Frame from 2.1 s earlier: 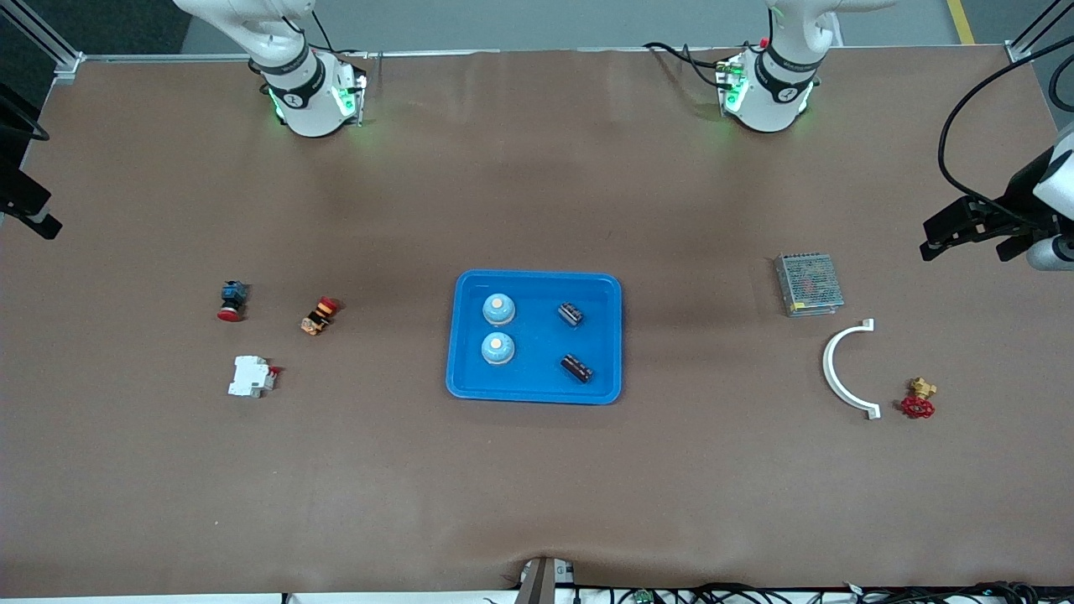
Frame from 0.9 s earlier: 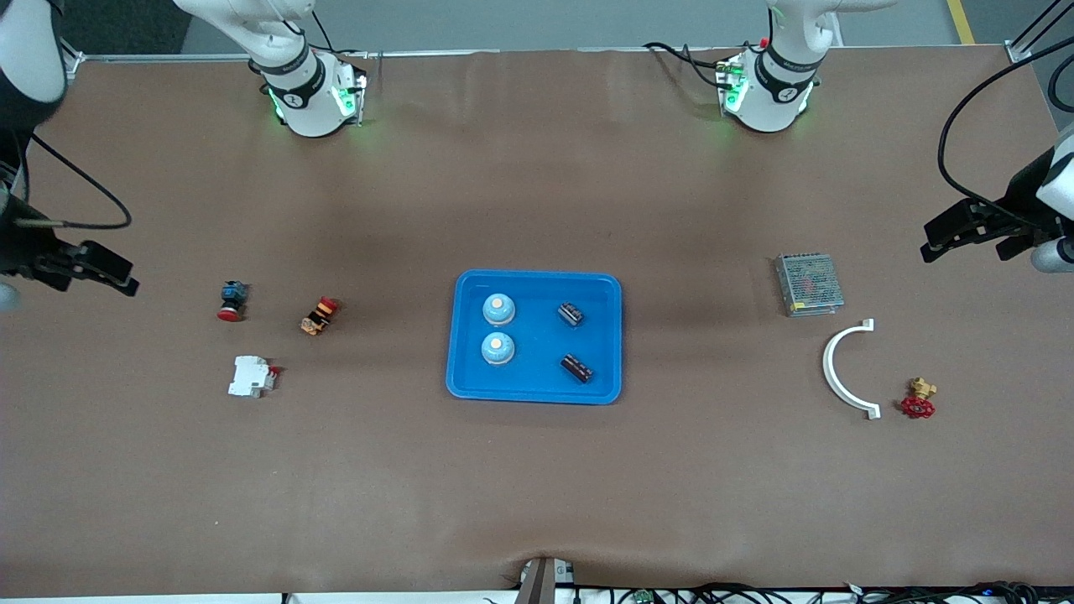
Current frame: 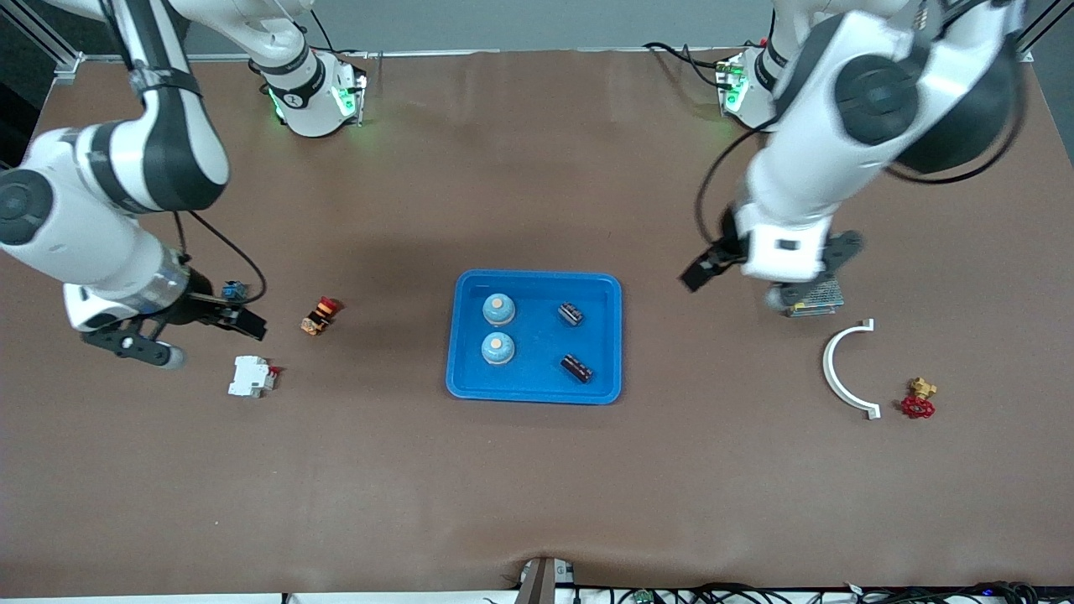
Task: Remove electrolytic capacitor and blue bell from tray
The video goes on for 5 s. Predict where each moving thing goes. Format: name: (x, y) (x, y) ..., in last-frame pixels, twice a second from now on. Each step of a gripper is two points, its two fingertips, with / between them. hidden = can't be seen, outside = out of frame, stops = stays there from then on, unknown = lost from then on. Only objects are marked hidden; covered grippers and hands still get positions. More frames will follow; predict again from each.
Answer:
light blue bell: (497, 347) (497, 347) (497, 347) (497, 347) (497, 347) (497, 347) (497, 347) (496, 349) (483, 359) (419, 376) (283, 383)
robot's left gripper: (687, 286)/(731, 250) (598, 320)/(628, 278) (564, 334)/(588, 294) (561, 339)/(584, 300) (553, 338)/(575, 301) (558, 336)/(579, 299) (555, 334)/(576, 298) (554, 330)/(575, 295) (558, 327)/(574, 298) (563, 322)/(570, 309) (574, 330)/(582, 317)
robot's right gripper: (214, 319)/(262, 334) (315, 323)/(359, 342) (402, 322)/(444, 339) (447, 330)/(487, 349) (472, 331)/(510, 351) (483, 330)/(520, 350) (478, 335)/(515, 354) (484, 340)/(510, 353) (479, 351)/(505, 366) (409, 368)/(441, 379) (270, 378)/(308, 379)

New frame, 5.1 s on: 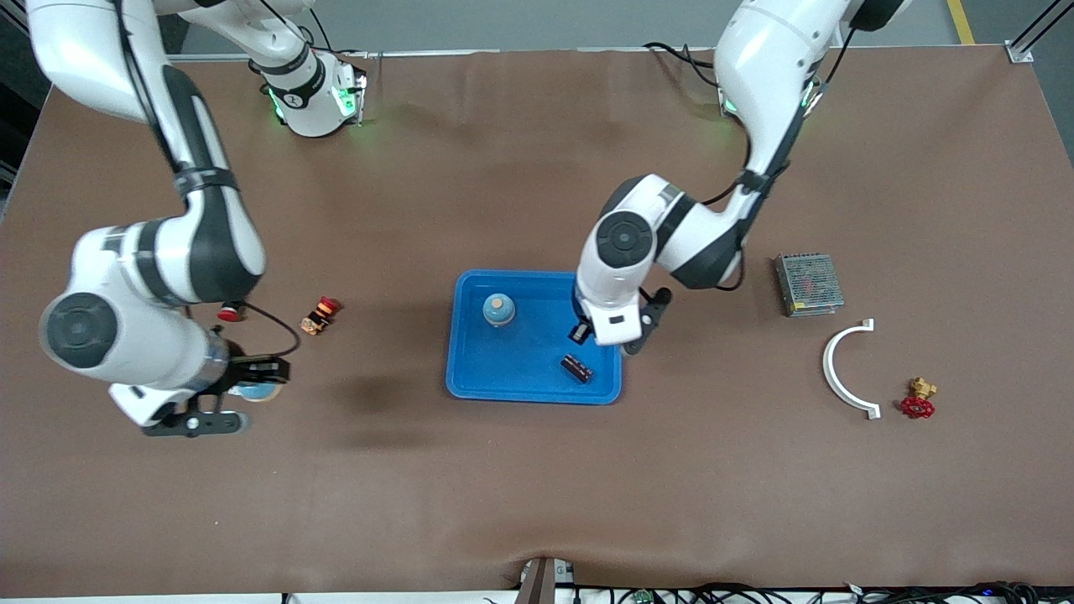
light blue bell: (255, 384) (212, 375) (169, 365) (165, 359) (173, 356) (177, 356) (180, 356) (183, 356) (183, 356) (183, 356) hidden
black and grey capacitor: hidden hidden (913, 356) (899, 366) (882, 378) (877, 379) (873, 381) (869, 383) (869, 383) hidden (869, 383)
robot's left gripper: (585, 332)/(594, 318) (716, 351)/(729, 338) (880, 359)/(896, 351) (898, 368)/(914, 363) (872, 379)/(888, 376) (864, 382)/(879, 379) (864, 382)/(879, 378) (860, 384)/(885, 378) (854, 390)/(896, 373) (762, 391)/(798, 358) (678, 399)/(704, 358)
robot's right gripper: (244, 379)/(282, 377) (159, 377)/(197, 368) (141, 369)/(175, 357) (148, 357)/(181, 346) (163, 360)/(195, 350) (170, 359)/(200, 350) (170, 359)/(200, 350) (154, 359)/(197, 347) (118, 367)/(165, 355) (177, 359)/(225, 358) (274, 346)/(321, 355)

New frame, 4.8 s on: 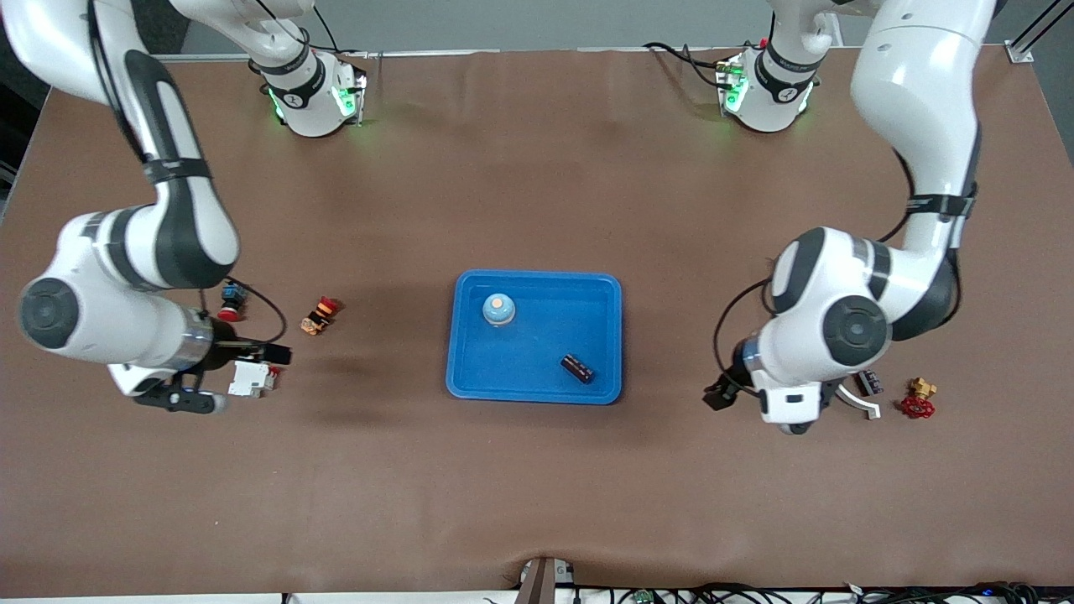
light blue bell: (498, 309) (498, 309) (498, 309) (498, 309) (498, 309) (498, 309) (498, 309) (497, 311) (495, 316) (492, 320) (397, 344)
robot's left gripper: (712, 392)/(742, 353) (625, 408)/(643, 365) (591, 406)/(607, 364) (571, 403)/(587, 363) (564, 398)/(581, 360) (554, 389)/(572, 352) (563, 383)/(580, 346) (570, 380)/(583, 350) (581, 370)/(587, 358) (590, 370)/(595, 356) (655, 364)/(664, 352)
robot's right gripper: (237, 352)/(284, 357) (346, 331)/(391, 346) (430, 303)/(472, 322) (468, 301)/(507, 320) (476, 302)/(515, 318) (481, 302)/(519, 317) (482, 300)/(520, 315) (478, 305)/(516, 320) (485, 309)/(512, 320) (480, 317)/(507, 329) (412, 335)/(445, 344)

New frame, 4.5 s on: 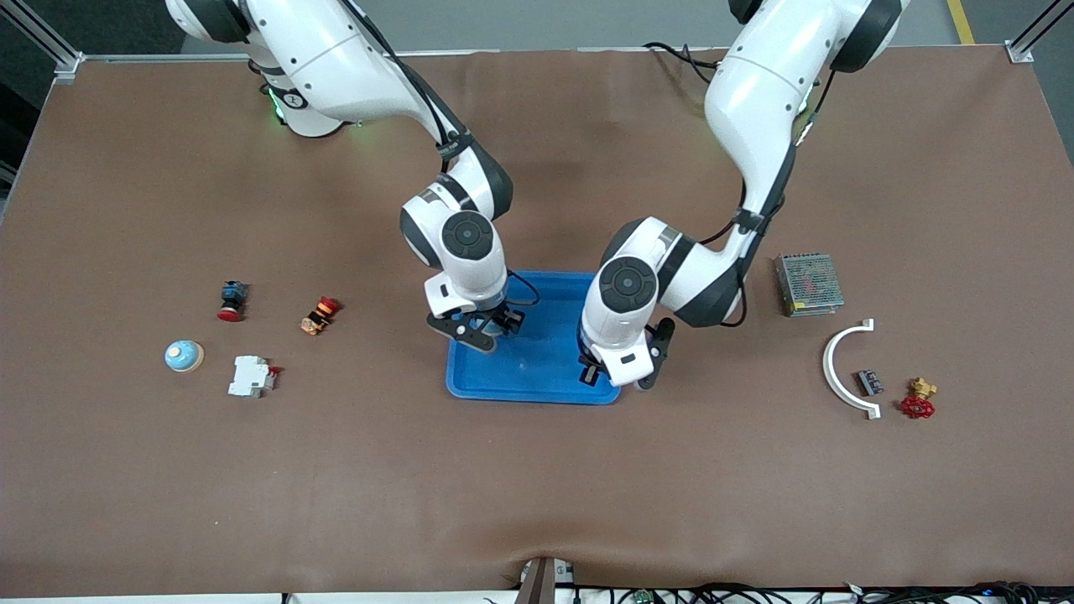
light blue bell: (492, 320) (390, 346) (289, 372) (212, 385) (179, 393) (159, 404) (158, 413) stops
dark brown capacitor: hidden hidden (816, 374) (812, 368) (795, 353) (807, 352) (803, 361) (803, 366) stops
robot's left gripper: (592, 369)/(597, 356) (663, 366)/(672, 353) (781, 384)/(794, 375) (808, 374)/(823, 369) (794, 358)/(809, 356) (810, 359)/(825, 357) (805, 368)/(819, 367) (803, 372)/(818, 370) (801, 374)/(815, 373) (799, 376)/(814, 375) (799, 387)/(843, 383)
robot's right gripper: (477, 317)/(505, 329) (403, 337)/(437, 346) (263, 381)/(298, 380) (197, 393)/(231, 384) (164, 403)/(197, 390) (144, 415)/(177, 401) (141, 426)/(173, 411) (146, 428)/(178, 414) (148, 429)/(180, 415) stops

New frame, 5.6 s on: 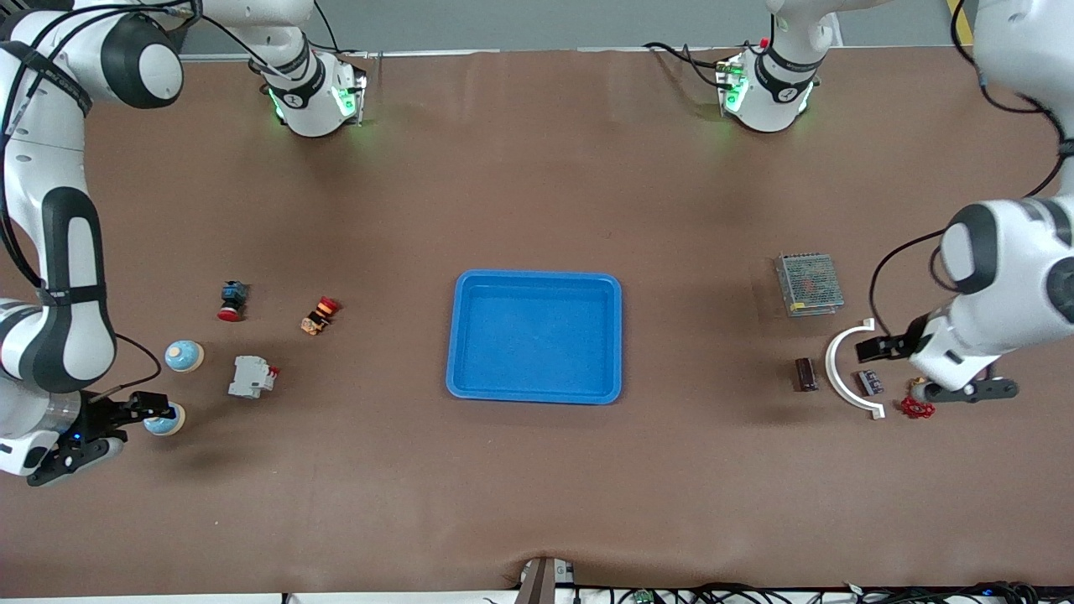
robot's left gripper: (863, 357)/(914, 353) (920, 291)/(979, 285) (870, 238)/(933, 233) (858, 244)/(920, 238) (896, 272)/(958, 265) (900, 279)/(960, 270) (900, 280)/(961, 271) (902, 281)/(963, 272) (917, 279)/(982, 270) (913, 256)/(983, 252) (935, 246)/(1007, 242)
robot's right gripper: (126, 436)/(171, 415) (165, 445)/(212, 429) (182, 444)/(230, 434) (144, 412)/(201, 405) (107, 351)/(171, 347) (68, 297)/(138, 297) (24, 268)/(100, 269) outside/(79, 239) outside/(73, 231) outside/(73, 226) (4, 210)/(82, 217)

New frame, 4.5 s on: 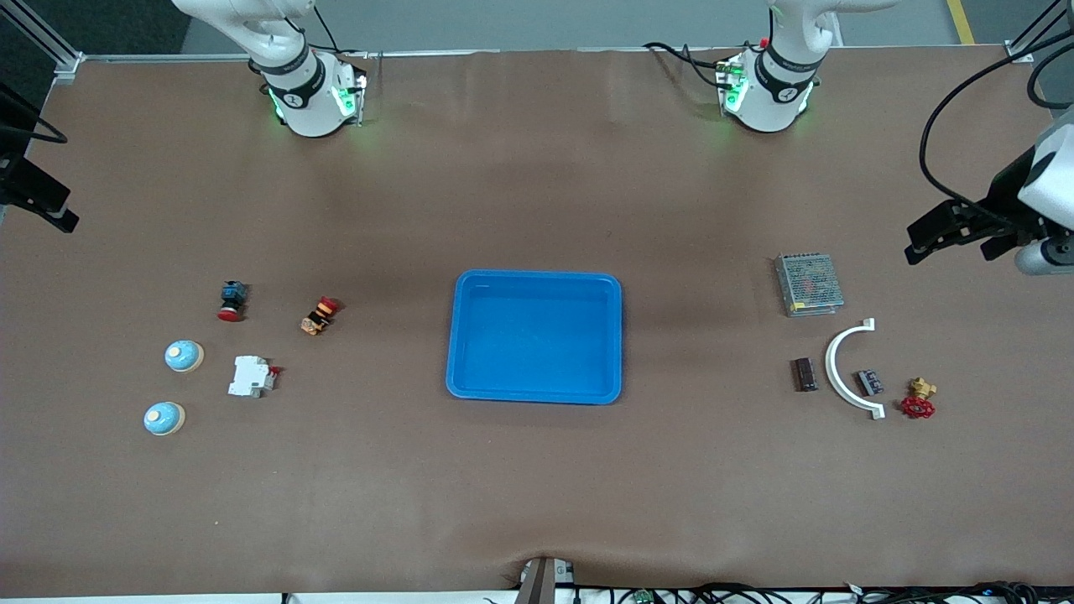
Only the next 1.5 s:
robot's left gripper: (911, 258)/(981, 254) (936, 246)/(1007, 242) (929, 248)/(1000, 245) (927, 250)/(997, 247)

